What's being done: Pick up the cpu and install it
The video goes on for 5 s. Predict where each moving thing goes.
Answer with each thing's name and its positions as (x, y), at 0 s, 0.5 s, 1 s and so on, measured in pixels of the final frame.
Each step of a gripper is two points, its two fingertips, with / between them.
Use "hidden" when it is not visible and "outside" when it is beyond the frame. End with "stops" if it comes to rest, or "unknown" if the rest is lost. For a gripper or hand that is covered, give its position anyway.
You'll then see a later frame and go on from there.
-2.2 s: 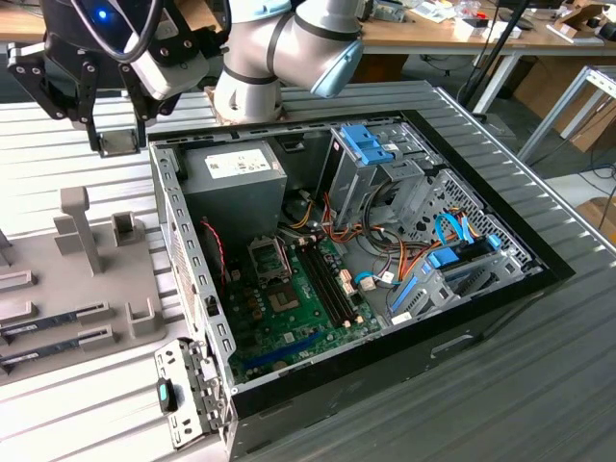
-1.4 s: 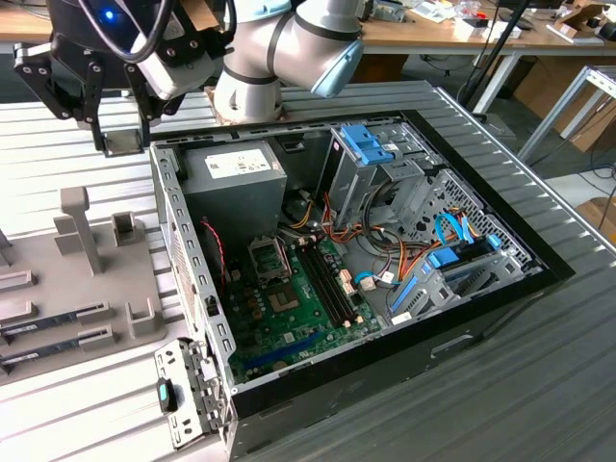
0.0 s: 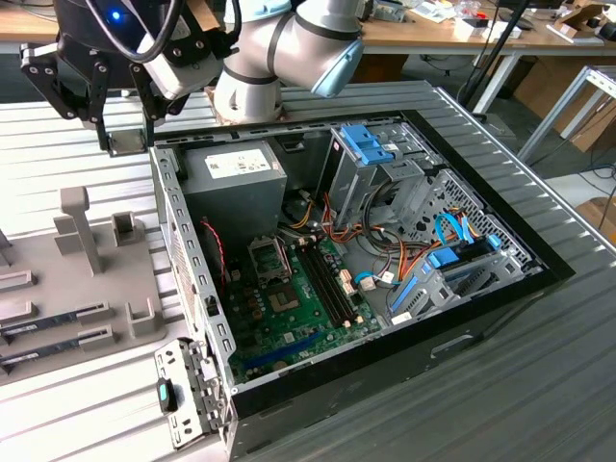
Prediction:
square silver CPU chip: (127, 142) (129, 142) (131, 142) (132, 142) (134, 142) (135, 142) (138, 142) (140, 142) (142, 142) stops
gripper: (147, 142)/(108, 145) (149, 142)/(110, 144) (151, 142)/(112, 144) (152, 142)/(113, 144) (154, 142)/(115, 144) (156, 142)/(117, 144) (157, 142)/(119, 144) (159, 142)/(121, 144) (161, 142)/(123, 144) stops

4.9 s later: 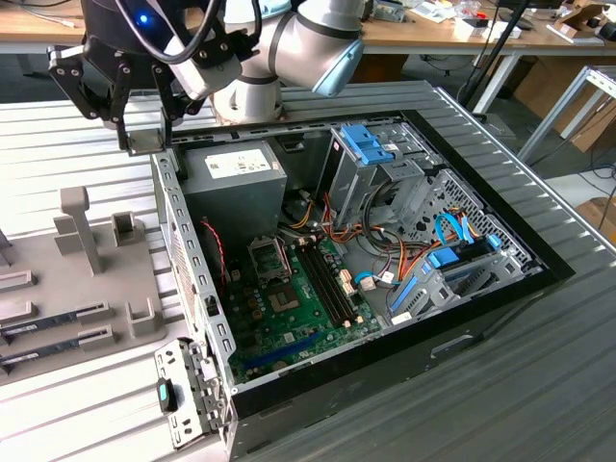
square silver CPU chip: (145, 142) (147, 142) (149, 142) (151, 142) (153, 142) (155, 142) (158, 142) (160, 142) (161, 142) (164, 142) (167, 142)
gripper: (164, 142)/(126, 144) (166, 142)/(128, 144) (168, 142)/(130, 144) (170, 142)/(132, 144) (171, 142)/(134, 144) (173, 142)/(136, 144) (176, 142)/(139, 144) (178, 142)/(141, 144) (179, 142)/(143, 144) (182, 142)/(146, 144) (185, 142)/(149, 144)

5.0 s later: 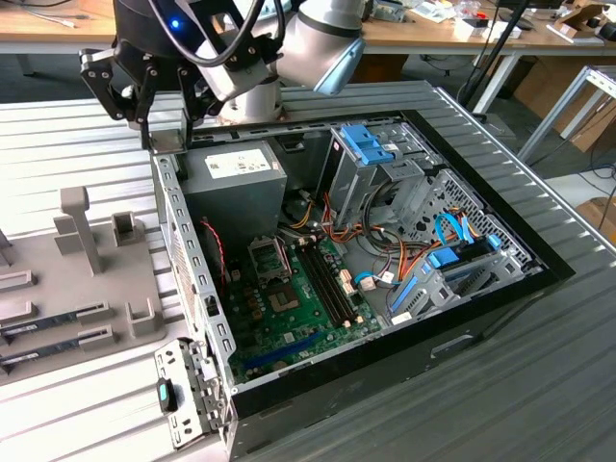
square silver CPU chip: (167, 142) (169, 142) (174, 141) (184, 141) (189, 141) (192, 141) (196, 141) (199, 140) (202, 140) (205, 140) (208, 140)
gripper: (185, 142)/(149, 144) (187, 142)/(151, 144) (194, 142)/(159, 144) (203, 142)/(168, 144) (207, 142)/(172, 144) (209, 141)/(175, 144) (212, 141)/(178, 144) (215, 141)/(182, 143) (218, 141)/(185, 143) (221, 141)/(188, 143) (224, 141)/(191, 143)

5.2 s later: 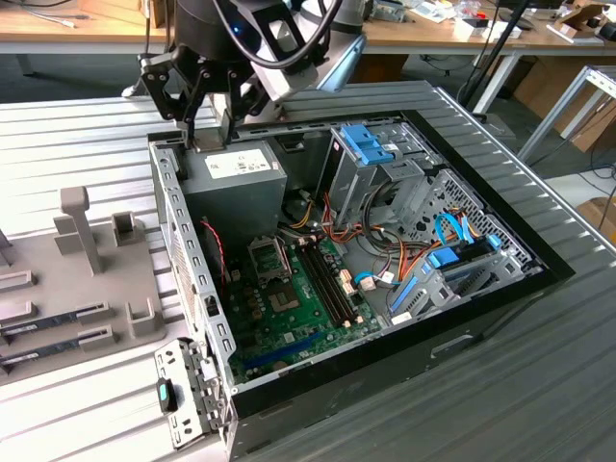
square silver CPU chip: (209, 140) (211, 140) (214, 140) (216, 139) (219, 139) (222, 139) (225, 139) (228, 139) (231, 139) (235, 139) (238, 139)
gripper: (225, 141)/(192, 143) (227, 141)/(194, 143) (230, 141)/(197, 143) (232, 141)/(200, 143) (235, 141)/(203, 143) (238, 140)/(206, 142) (241, 140)/(209, 142) (244, 140)/(212, 142) (246, 140)/(215, 142) (249, 140)/(218, 142) (251, 140)/(221, 142)

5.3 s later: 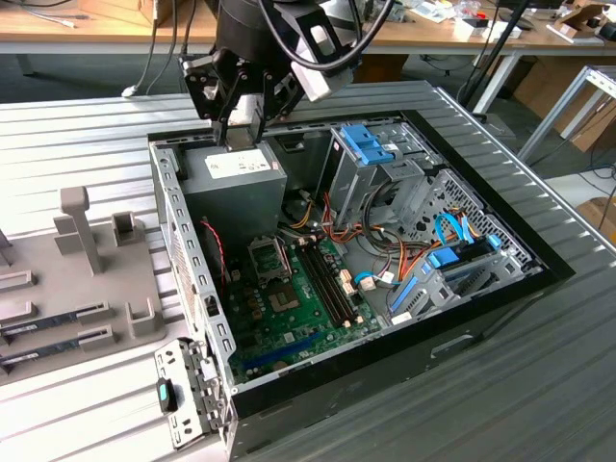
square silver CPU chip: (240, 139) (243, 139) (245, 139) (248, 139) (251, 139) (253, 139) (256, 138) (259, 138) (262, 138) (265, 138) (268, 138)
gripper: (253, 140)/(223, 142) (257, 140)/(226, 142) (260, 140)/(230, 142) (262, 140)/(232, 142) (264, 140)/(235, 142) (267, 140)/(237, 142) (270, 140)/(240, 142) (273, 140)/(244, 142) (276, 140)/(247, 142) (278, 140)/(250, 141) (281, 140)/(252, 141)

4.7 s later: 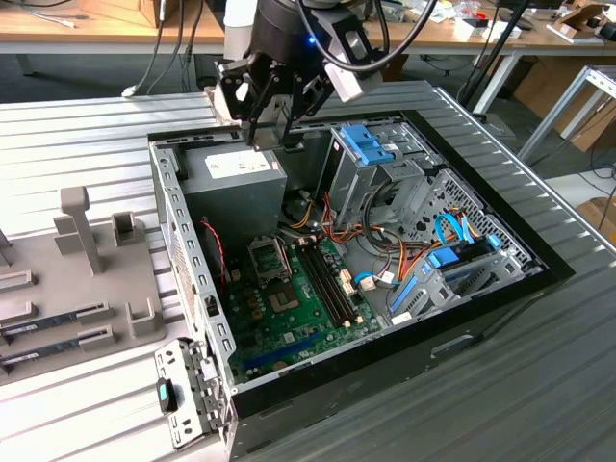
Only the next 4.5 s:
square silver CPU chip: (267, 138) (269, 138) (272, 138) (275, 138) (278, 138) (281, 138) (284, 138) (286, 138) (289, 139) (292, 139)
gripper: (279, 140)/(251, 141) (282, 140)/(253, 141) (284, 140)/(256, 141) (287, 140)/(259, 141) (290, 140)/(262, 142) (293, 140)/(266, 142) (296, 140)/(268, 142) (298, 140)/(270, 142) (301, 140)/(274, 142) (303, 140)/(276, 142)

